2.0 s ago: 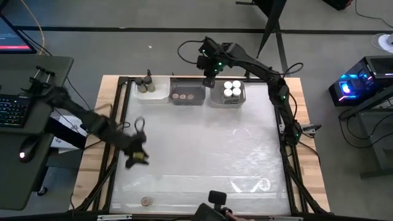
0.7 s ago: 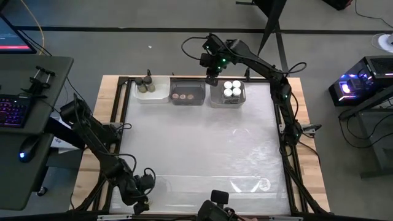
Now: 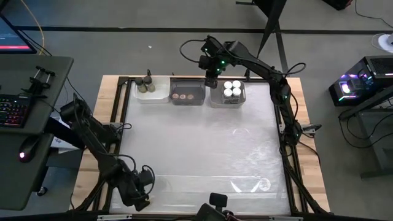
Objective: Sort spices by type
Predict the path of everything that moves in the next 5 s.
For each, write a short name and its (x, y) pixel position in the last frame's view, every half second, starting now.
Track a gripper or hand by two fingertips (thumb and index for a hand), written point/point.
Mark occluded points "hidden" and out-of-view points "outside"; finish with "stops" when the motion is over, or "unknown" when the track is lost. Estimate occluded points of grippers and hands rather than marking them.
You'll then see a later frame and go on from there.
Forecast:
small pinkish-brown spice jar: (147, 201) hidden hidden hidden hidden hidden (189, 95) hidden hidden hidden hidden
robot's left gripper: (144, 193)/(148, 204) (148, 193)/(152, 205) (144, 193)/(149, 205) (143, 194)/(148, 205) (142, 193)/(144, 199) (151, 151)/(153, 157) (184, 91)/(186, 96) (196, 85)/(198, 90) (196, 93)/(197, 97) stops
robot's right gripper: (206, 77)/(206, 77) (207, 77)/(207, 77) (206, 77)/(206, 77) (205, 76)/(205, 76) (206, 75)/(206, 75) (207, 72)/(207, 72) (216, 67)/(216, 67) (219, 75)/(219, 75) stops

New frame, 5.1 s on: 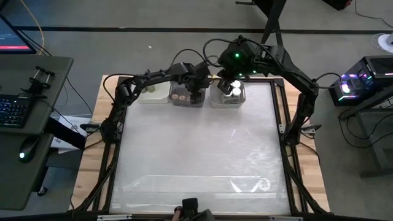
robot's left gripper: (197, 89)/(198, 97) (197, 85)/(199, 88) (200, 90)/(200, 90) (200, 91)/(200, 91) (201, 93)/(201, 93) (194, 93)/(194, 93) (168, 106)/(168, 106) (158, 117)/(158, 117) (158, 120)/(158, 120) stops
robot's right gripper: (218, 75)/(218, 75) (219, 73)/(219, 73) (219, 73)/(219, 73) (219, 73)/(219, 73) (219, 73)/(219, 73) (221, 71)/(221, 71) (223, 72)/(223, 72) (230, 87)/(230, 87) (249, 116)/(249, 116) (235, 119)/(235, 119) (244, 128)/(244, 128)

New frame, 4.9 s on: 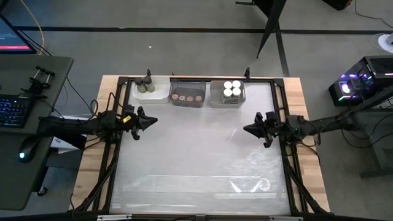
robot's left gripper: (158, 120)/(158, 120) (158, 120)/(158, 120) (156, 119)/(156, 119) (151, 113)/(151, 113) (153, 118)/(153, 118) (155, 125)/(155, 125) stops

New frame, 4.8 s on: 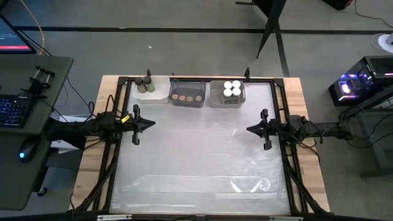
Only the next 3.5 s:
human hand: outside outside outside outside (5, 155)/(16, 147) (12, 149)/(24, 137) (14, 153)/(26, 139) (14, 153)/(26, 140)

